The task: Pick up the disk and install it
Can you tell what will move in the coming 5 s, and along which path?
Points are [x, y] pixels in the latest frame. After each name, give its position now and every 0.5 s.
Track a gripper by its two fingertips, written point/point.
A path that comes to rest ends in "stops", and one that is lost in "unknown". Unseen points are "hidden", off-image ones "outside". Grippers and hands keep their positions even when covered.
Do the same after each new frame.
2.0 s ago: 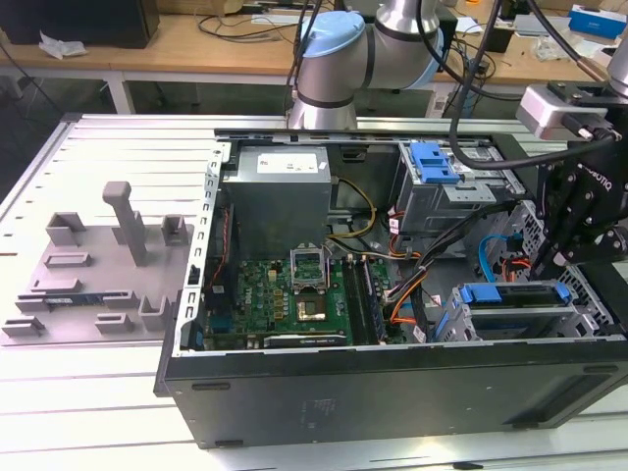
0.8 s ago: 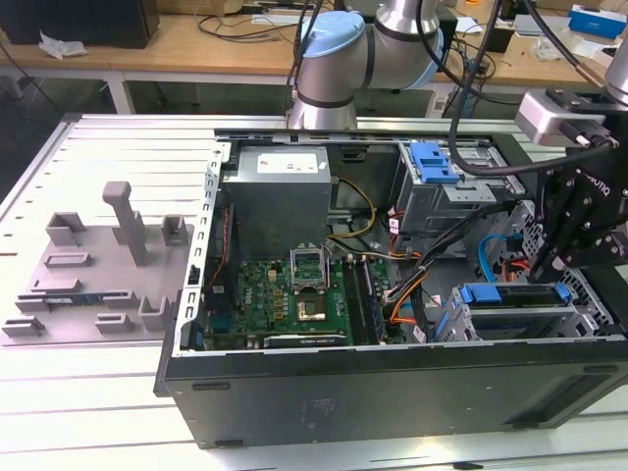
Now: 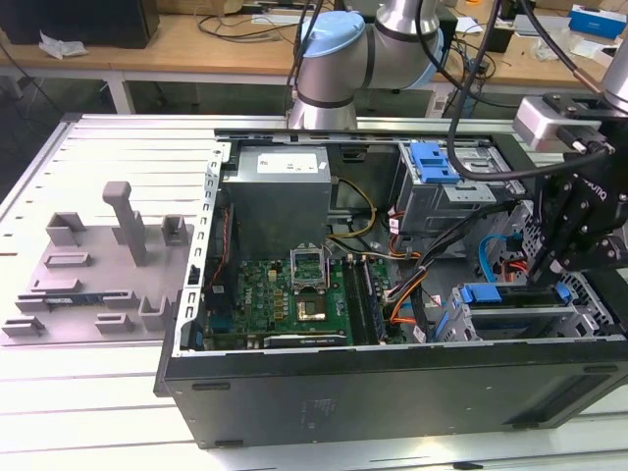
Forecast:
gripper: [541, 274]/[545, 279] [540, 276]/[544, 281] [539, 278]/[543, 283] [538, 279]/[541, 284] [537, 281]/[541, 286] [535, 282]/[539, 288] [533, 273]/[545, 293] [540, 261]/[553, 281] [552, 237]/[567, 256] [555, 230]/[570, 249] [555, 230]/[570, 249]

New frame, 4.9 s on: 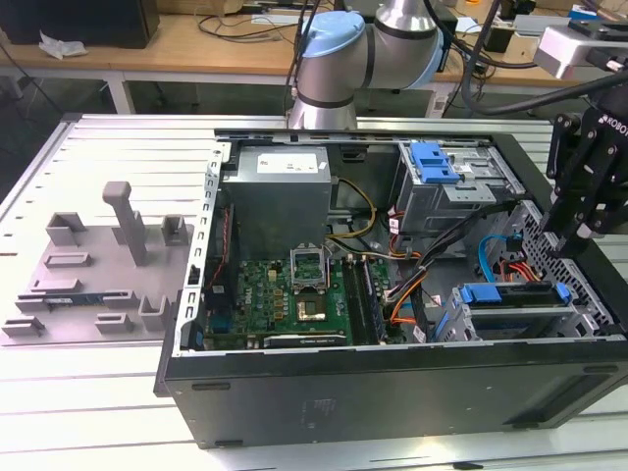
gripper: [555, 230]/[570, 249] [555, 230]/[570, 249] [554, 229]/[569, 248] [542, 219]/[557, 235] [518, 223]/[531, 239] [514, 222]/[528, 235] [514, 226]/[527, 238] [516, 229]/[529, 240] [514, 228]/[527, 238] [510, 234]/[523, 245] [509, 240]/[517, 247]

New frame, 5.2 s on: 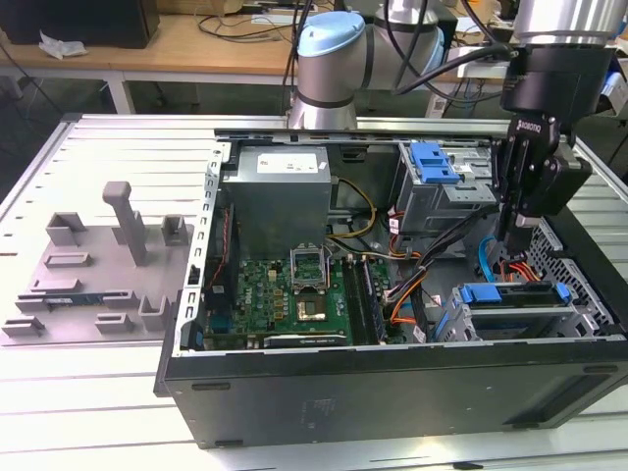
gripper: [509, 240]/[517, 247] [509, 238]/[517, 246] [508, 237]/[516, 244] [507, 237]/[514, 244] [509, 239]/[512, 243] [509, 239]/[512, 243] [509, 240]/[512, 242] [513, 247]/[515, 250] [521, 254]/[523, 257] [524, 261]/[527, 265] [520, 268]/[523, 272]

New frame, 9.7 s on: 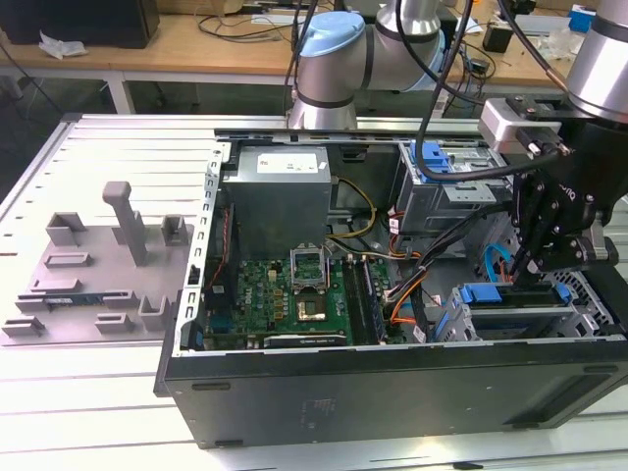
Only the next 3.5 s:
gripper: [521, 275]/[524, 280] [520, 277]/[523, 281] [519, 278]/[522, 282] [518, 280]/[520, 285] [519, 268]/[528, 283] [528, 250]/[537, 265] [535, 242]/[538, 246] [536, 244]/[537, 244]

